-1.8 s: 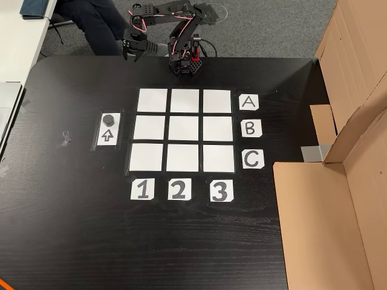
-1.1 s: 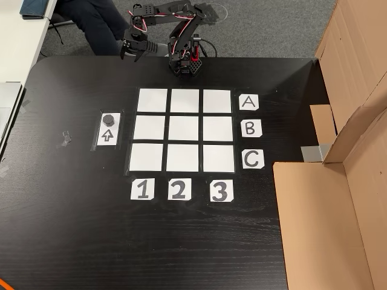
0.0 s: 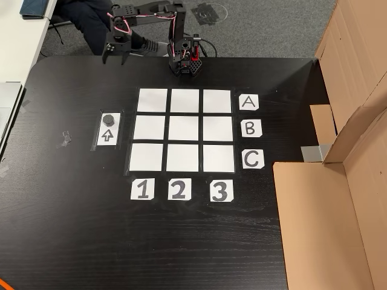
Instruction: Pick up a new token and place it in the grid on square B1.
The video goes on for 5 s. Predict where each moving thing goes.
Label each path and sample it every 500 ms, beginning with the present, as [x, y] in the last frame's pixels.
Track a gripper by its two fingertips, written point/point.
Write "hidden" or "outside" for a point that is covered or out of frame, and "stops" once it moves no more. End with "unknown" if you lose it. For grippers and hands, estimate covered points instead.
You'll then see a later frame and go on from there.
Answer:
dark round token: [108, 120] [108, 120] [108, 120] [108, 120] [108, 120] [108, 120] [108, 120] [108, 120] [108, 120] [108, 119] [109, 112]
gripper: [121, 65]/[109, 64] [111, 78]/[98, 78] [110, 93]/[95, 95] [113, 108]/[99, 112] [113, 113]/[99, 118] [114, 116]/[101, 121] [115, 119]/[101, 124] [113, 120]/[100, 124] [113, 120]/[105, 123] [112, 120]/[105, 122] [113, 114]/[107, 116]

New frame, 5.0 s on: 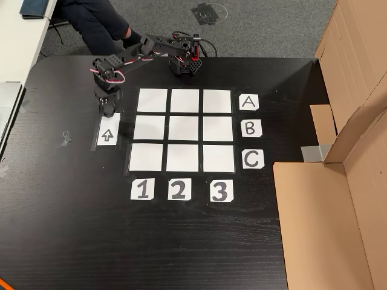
dark round token: [109, 112] [108, 96] [122, 100] [136, 103] [145, 109] [147, 115] [147, 119] [147, 122] stops
gripper: [113, 114]/[107, 116] [112, 101]/[105, 102] [129, 100]/[122, 102] [149, 99]/[143, 103] [151, 108]/[146, 112] [152, 113]/[147, 118] [150, 118]/[145, 122] [152, 121]/[148, 125] [153, 122]/[148, 127] [153, 122]/[147, 128] [154, 121]/[144, 132]

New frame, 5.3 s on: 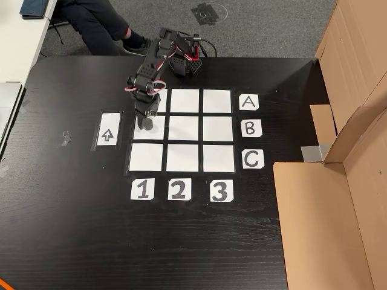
gripper: [154, 117]/[144, 127] [151, 101]/[140, 109] [149, 80]/[139, 83] [137, 58]/[127, 56] [128, 48]/[118, 42] [133, 48]/[124, 42] [135, 50]/[127, 45] [135, 50]/[128, 45] [135, 51]/[129, 46] [136, 50]/[130, 45] [136, 50]/[133, 47]

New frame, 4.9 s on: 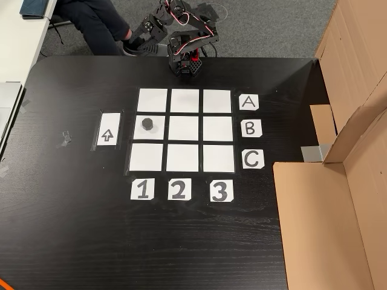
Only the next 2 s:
gripper: [136, 50]/[132, 47] [137, 51]/[134, 48] [135, 52]/[132, 49] [137, 54]/[136, 53] [139, 59]/[137, 58]

